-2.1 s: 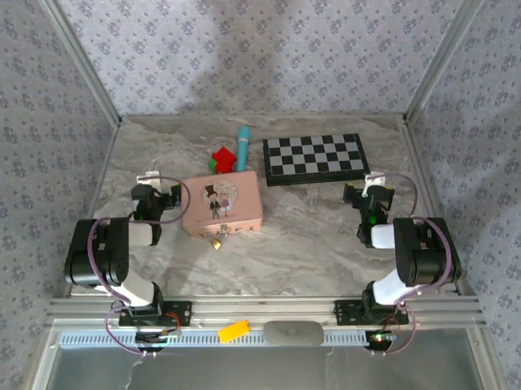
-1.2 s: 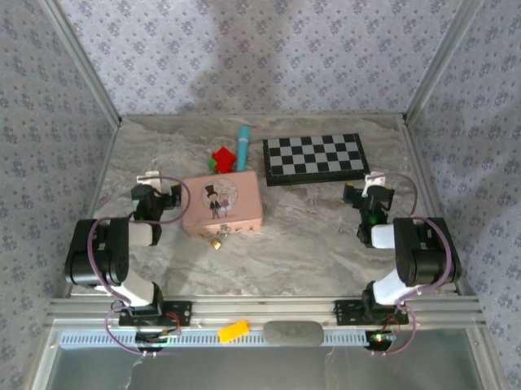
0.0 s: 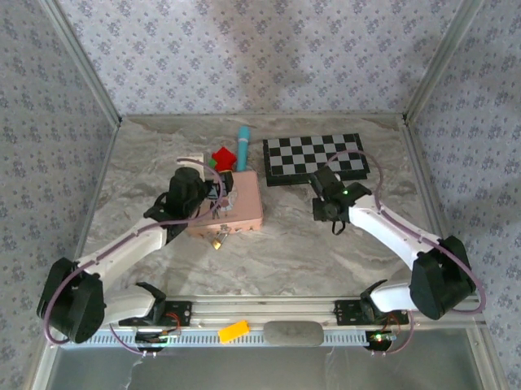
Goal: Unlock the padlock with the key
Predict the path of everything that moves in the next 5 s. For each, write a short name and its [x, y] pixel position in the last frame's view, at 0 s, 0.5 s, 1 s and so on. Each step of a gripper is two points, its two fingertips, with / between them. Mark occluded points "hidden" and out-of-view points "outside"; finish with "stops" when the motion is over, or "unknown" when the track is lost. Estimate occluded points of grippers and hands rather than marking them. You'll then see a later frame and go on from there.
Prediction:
small silver key: [341, 231] hidden hidden hidden hidden hidden [267, 164] [262, 169] [267, 168] [271, 166] [271, 164]
robot's left gripper: [197, 173]/[225, 171] [200, 171]/[228, 169] [200, 171]/[228, 168] [200, 172]/[227, 168] [212, 173]/[238, 170] [242, 176]/[256, 158] [271, 175]/[273, 152] [275, 163]/[272, 145] [274, 159]/[272, 149] [272, 155]/[272, 155] [270, 154]/[270, 154]
robot's right gripper: [321, 211]/[334, 210] [341, 235]/[352, 236] [335, 228]/[344, 229] [335, 231]/[341, 231] [330, 219]/[330, 219] [288, 178]/[288, 178] [273, 164]/[273, 165] [272, 167]/[272, 167] [275, 166]/[275, 166] [277, 165]/[277, 165] [283, 162]/[287, 164]

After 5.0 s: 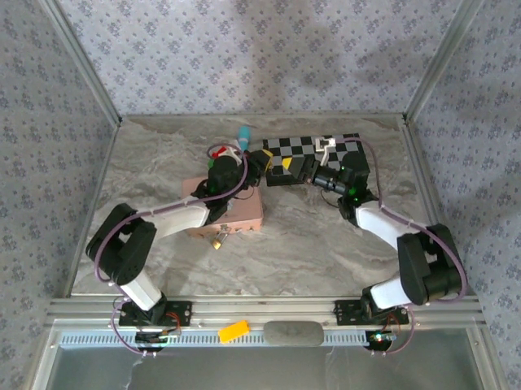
robot's left gripper: [270, 154]/[270, 153] [266, 157]/[266, 157] [265, 160]/[265, 160] [267, 163]/[267, 162] [259, 165]/[266, 153] [256, 159]/[264, 150] [264, 164]/[271, 155] [268, 169]/[272, 160] [269, 167]/[271, 162] [269, 164]/[269, 164] [270, 156]/[270, 156]
robot's right gripper: [283, 162]/[287, 163] [267, 181]/[275, 177] [269, 179]/[277, 176] [268, 172]/[271, 170] [284, 167]/[285, 167] [290, 169]/[290, 169] [277, 179]/[277, 179] [270, 179]/[270, 179] [269, 173]/[270, 173] [266, 179]/[274, 170] [291, 161]/[300, 158]

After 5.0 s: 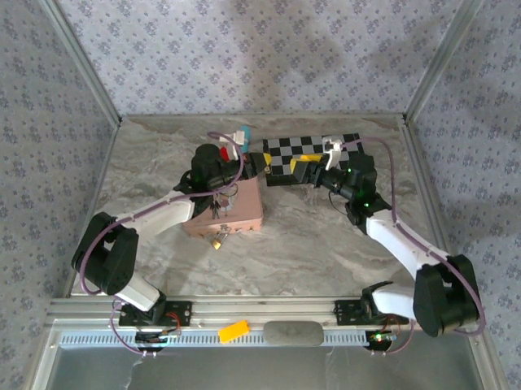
small silver key: [268, 169] [269, 165] [268, 163] [267, 161] [268, 169] [268, 181] [269, 193] hidden hidden hidden hidden
robot's left gripper: [269, 157]/[270, 157] [270, 150]/[270, 150] [270, 147]/[270, 147] [271, 145]/[271, 145] [257, 145]/[266, 143] [226, 166]/[241, 160] [200, 221]/[218, 214] [201, 250]/[219, 246] [212, 239]/[229, 238] [223, 242]/[236, 241] [221, 238]/[235, 236]
robot's right gripper: [292, 161]/[301, 158] [273, 159]/[275, 158] [269, 159]/[270, 158] [267, 159]/[268, 158] [272, 156]/[272, 156] [270, 172]/[270, 172] [268, 196]/[268, 195] [278, 195]/[278, 195] stops

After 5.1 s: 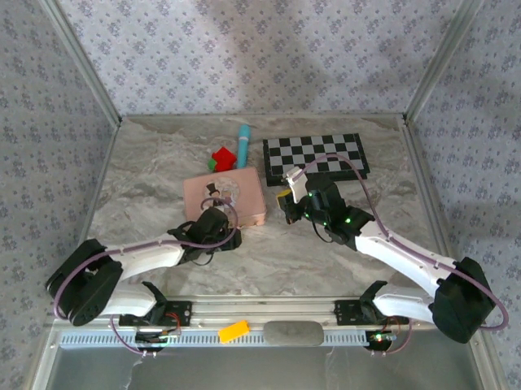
small silver key: hidden hidden hidden [251, 213] [232, 223] [230, 225] [237, 220] [239, 219] [241, 219] [244, 220] [240, 223]
brass padlock: hidden [233, 244] [221, 239] [211, 232] [208, 225] [207, 225] hidden hidden hidden hidden hidden
pink tin case: [224, 201] [222, 202] [200, 206] [181, 206] [176, 202] [174, 203] [172, 201] stops
robot's left gripper: [224, 238]/[237, 236] [235, 235]/[237, 234] [220, 240]/[221, 240] [205, 224]/[206, 223] [205, 216]/[206, 215] [201, 219]/[202, 218] [195, 224]/[200, 220] [194, 232]/[206, 221] [195, 235]/[207, 227] [203, 221]/[206, 220] [202, 222]/[205, 220]
robot's right gripper: [279, 197]/[279, 196] [282, 198]/[282, 198] [275, 207]/[276, 207] [259, 211]/[259, 211] [235, 225]/[235, 225] [237, 224]/[237, 224] [241, 220]/[242, 220] [243, 218]/[243, 218] [245, 219]/[246, 219] stops

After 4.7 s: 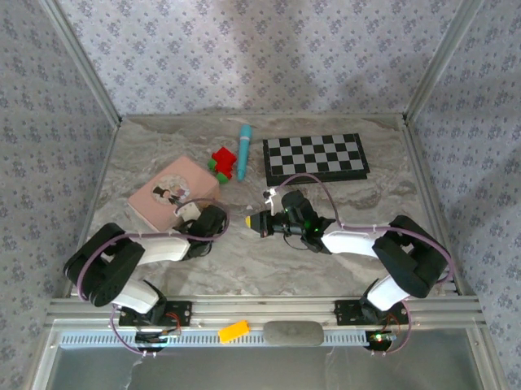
small silver key: [244, 220] [238, 225] [227, 225] [220, 223] [217, 222] [215, 218] [213, 220] [213, 223] [213, 224] [212, 220] [212, 217]
robot's right gripper: [248, 219]/[248, 219] [247, 223]/[247, 223] [231, 226]/[231, 226] [223, 224]/[223, 224] [229, 222]/[230, 222] [219, 220]/[220, 220] [218, 222]/[218, 222] [219, 225]/[219, 225] [218, 226]/[218, 226] [217, 223]/[217, 223] [216, 219]/[216, 219]

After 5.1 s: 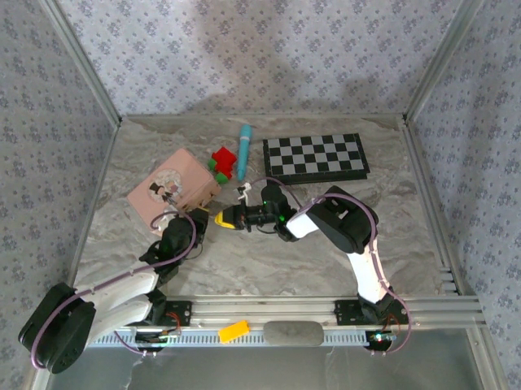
small silver key: [212, 217] [212, 219] [211, 217] [209, 214] [207, 214] [207, 214] [221, 215] [214, 216] [211, 214] [212, 209] [212, 205]
brass padlock: [199, 210] [203, 212] [201, 210] [199, 209] [198, 209] [198, 212] hidden [203, 210] [204, 209] [203, 204] [202, 198]
pink tin case: [174, 191] [178, 190] [178, 189] [185, 189] [184, 191] [185, 193] [185, 193] [187, 191] [187, 190] stops
blue toy microphone: [243, 151] [243, 151] [243, 151] [243, 151] [256, 149] stops
robot's left gripper: [205, 213]/[205, 210] [207, 215]/[208, 212] [207, 213]/[208, 211] [207, 211]/[207, 209] [205, 212]/[205, 210] [202, 213]/[203, 211] [203, 220]/[203, 218] [206, 212]/[207, 210] [207, 211]/[208, 209] [207, 209]/[208, 206] [208, 199]/[209, 197]
robot's right gripper: [216, 220]/[216, 220] [216, 223]/[216, 223] [216, 219]/[216, 219] [216, 216]/[216, 216] [211, 216]/[211, 216] [211, 216]/[212, 217] [224, 212]/[227, 217] [218, 218]/[221, 223] [216, 215]/[217, 216] [216, 212]/[216, 213] [217, 203]/[217, 204]

